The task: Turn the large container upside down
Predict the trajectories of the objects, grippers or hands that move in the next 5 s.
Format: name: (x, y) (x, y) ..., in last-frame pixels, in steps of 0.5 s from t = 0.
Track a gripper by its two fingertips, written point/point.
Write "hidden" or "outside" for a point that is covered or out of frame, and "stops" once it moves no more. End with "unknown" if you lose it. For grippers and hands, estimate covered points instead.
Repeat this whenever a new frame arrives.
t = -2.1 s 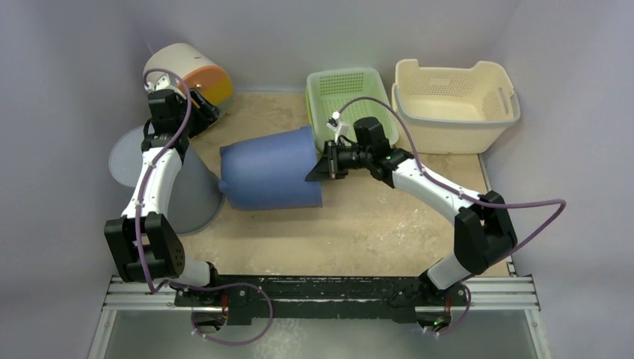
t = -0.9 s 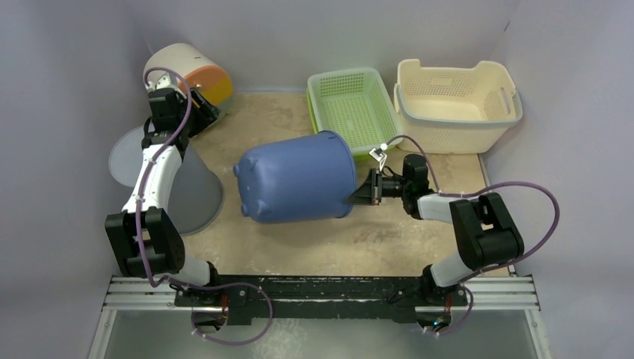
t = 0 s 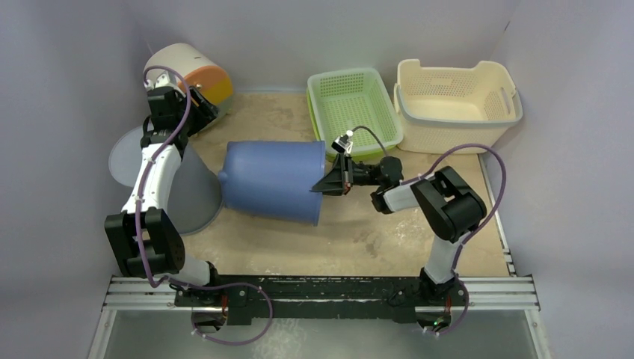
blue plastic bucket: (274, 181) (253, 195) (278, 171) (295, 176) (303, 197) (295, 210) (289, 206) (289, 207) (274, 213) (239, 210) (228, 199)
gray round bin: (165, 179) (163, 179) (163, 179) (163, 179) (163, 179) (163, 179) (163, 179) (163, 179) (163, 179) (162, 179) (150, 176)
robot's left gripper: (203, 119)/(217, 109) (201, 118)/(216, 108) (200, 118)/(215, 108) (200, 119)/(215, 108) (199, 118)/(214, 108) (199, 118)/(214, 107) (200, 124)/(215, 114) (205, 116)/(221, 107) (198, 83)/(217, 75) stops
robot's right gripper: (311, 191)/(311, 193) (289, 188)/(288, 190) (329, 184)/(328, 189) (336, 209)/(336, 222) (346, 202)/(344, 219) (356, 141)/(372, 144) (348, 160)/(374, 154) (342, 195)/(369, 188) (326, 231)/(353, 221) (292, 251)/(316, 236) (280, 215)/(306, 206)

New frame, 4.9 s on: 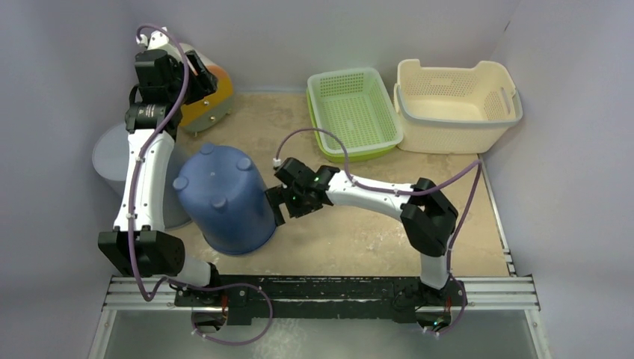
blue plastic bucket: (227, 199) (233, 200) (230, 200) (221, 197) (234, 167) (230, 134) (229, 127) stops
robot's left gripper: (197, 86)/(216, 78) (197, 87)/(216, 80) (199, 87)/(218, 80) (200, 89)/(219, 81) (200, 90)/(219, 82) (200, 90)/(219, 83) (204, 88)/(222, 81) (233, 88)/(250, 83) (275, 99)/(290, 97) (275, 105)/(290, 102) (272, 107)/(288, 104)
robot's right gripper: (278, 222)/(303, 212) (292, 201)/(320, 193) (276, 247)/(299, 229) (267, 258)/(287, 239) (276, 211)/(302, 203) (257, 167)/(282, 161) (256, 163)/(279, 154) (296, 127)/(324, 119) (334, 126)/(360, 122) (319, 124)/(336, 120) (317, 131)/(331, 128)

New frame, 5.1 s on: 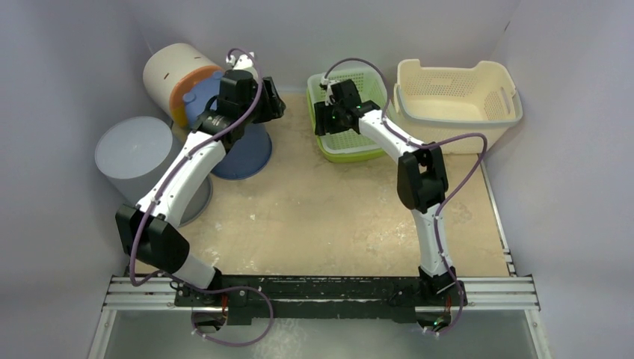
white perforated strainer basket: (354, 111) (352, 110) (335, 101) (295, 128) (284, 171) (289, 201) (310, 191) (303, 200) (292, 213) (289, 229) (289, 229)
robot's left gripper: (268, 108)/(284, 105) (253, 107)/(270, 105) (229, 102)/(248, 99) (206, 89)/(228, 84) (208, 90)/(230, 85) (213, 90)/(234, 86) (218, 91)/(239, 87) (214, 90)/(235, 87) (209, 89)/(230, 85) stops
robot's right gripper: (317, 132)/(330, 129) (320, 133)/(322, 133) (312, 116)/(314, 115) (289, 143)/(291, 143) (290, 183)/(291, 183) (305, 206)/(306, 207) (332, 192)/(333, 193) (344, 205)/(345, 207) (324, 218)/(328, 219) (326, 202)/(337, 201) (317, 148)/(331, 145)

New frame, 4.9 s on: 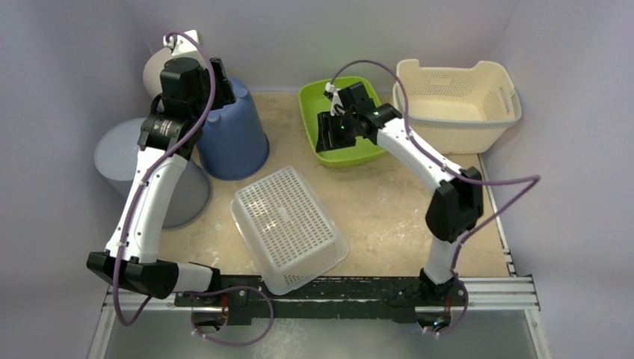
green plastic tub: (346, 121) (346, 121) (351, 123) (356, 125) (344, 112) (331, 104) (308, 107) (308, 115) (313, 114) (317, 117) (320, 128)
robot's right gripper: (318, 150)/(331, 148) (316, 146)/(330, 142) (312, 158)/(324, 153) (324, 159)/(328, 157) (301, 123)/(302, 123) (317, 110)/(318, 111) (307, 115)/(307, 115) (321, 135)/(321, 135) (325, 131)/(326, 132) (337, 154)/(342, 158) (345, 159)/(350, 162)

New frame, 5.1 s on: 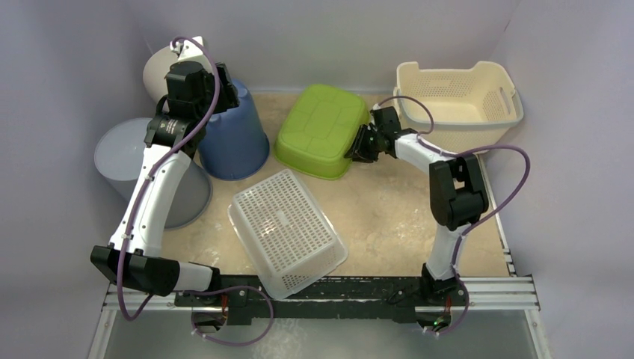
large cream laundry basket: (457, 108) (457, 108) (457, 108) (457, 108) (456, 110) (456, 114) (437, 107) (389, 81) (407, 88) (411, 90) (389, 83)
robot's right gripper: (346, 156)/(352, 159) (343, 144)/(351, 145) (367, 101)/(388, 101) (382, 97)/(408, 94) (393, 111)/(414, 108) (398, 113)/(399, 112) (387, 89)/(387, 89) (369, 66)/(370, 66) (401, 68)/(402, 69) stops

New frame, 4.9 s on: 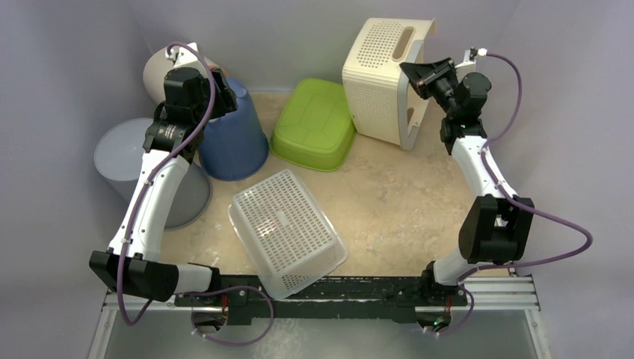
large cream laundry basket: (387, 82) (405, 84) (405, 84) (405, 84) (407, 90) stops
robot's right gripper: (403, 65)/(403, 66) (415, 66)/(420, 78) (439, 47)/(452, 62) (442, 28)/(458, 38) (445, 45)/(454, 50) (463, 84)/(463, 84) (463, 71)/(479, 79) (444, 39)/(459, 46) (438, 38)/(452, 45) (438, 41)/(454, 48) (427, 41)/(443, 47)

